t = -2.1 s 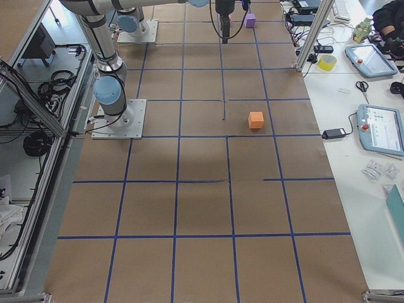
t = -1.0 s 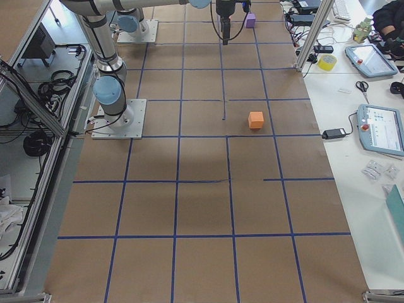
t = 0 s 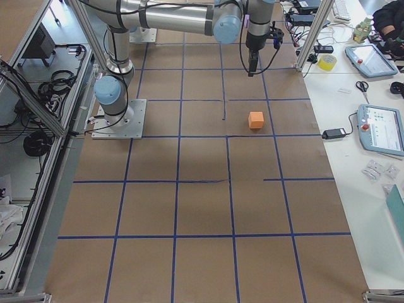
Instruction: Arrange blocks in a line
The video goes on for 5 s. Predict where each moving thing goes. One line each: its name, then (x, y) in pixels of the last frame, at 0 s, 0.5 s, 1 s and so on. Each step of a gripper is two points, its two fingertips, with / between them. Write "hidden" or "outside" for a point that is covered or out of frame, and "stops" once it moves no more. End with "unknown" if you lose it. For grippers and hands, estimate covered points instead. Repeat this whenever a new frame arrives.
orange block: (256, 120) (256, 120) (256, 120) (256, 120) (258, 114) (261, 109) (258, 82) (252, 59) (246, 53) (244, 52) (242, 52)
robot's right gripper: (251, 64)/(251, 77) (259, 95)/(260, 108) (256, 106)/(259, 120) (256, 113)/(258, 127) (257, 118)/(258, 127) (260, 111)/(262, 119) (263, 76)/(264, 83) (253, 54)/(255, 60) (246, 50)/(247, 56) stops

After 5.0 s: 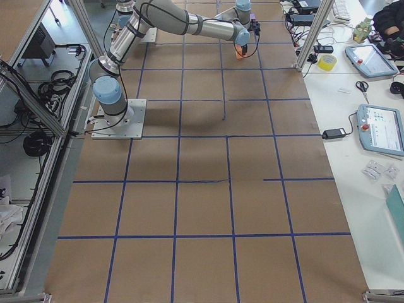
robot's left gripper: outside outside outside outside outside/(231, 3) (240, 18)/(241, 26) (244, 40)/(246, 48) (245, 44)/(247, 53) (245, 45)/(246, 54) (244, 45)/(246, 54) (243, 50)/(244, 58)
robot's right gripper: (243, 49)/(244, 55) (243, 48)/(245, 56) (249, 46)/(251, 56) (254, 45)/(256, 56) (247, 38)/(248, 50) (233, 34)/(233, 46) (229, 38)/(228, 50) stops

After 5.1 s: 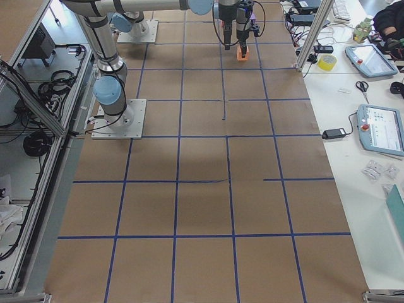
orange block: (242, 53) (242, 41) (242, 30) (242, 18) (241, 18) (239, 18) (239, 18) stops
robot's left gripper: (243, 51)/(244, 58) (245, 46)/(246, 51) (246, 27)/(247, 33) (242, 18)/(244, 23) (241, 17)/(242, 22) (241, 17)/(241, 21) (240, 17)/(240, 22) (239, 18)/(240, 23) (239, 19)/(239, 24) (239, 15)/(240, 23) (236, 6)/(237, 14)

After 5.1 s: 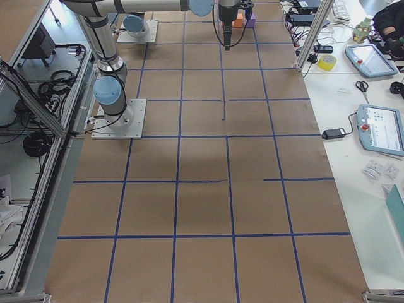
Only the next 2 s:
robot's left gripper: (236, 4)/(236, 12) outside/(228, 0) outside outside outside

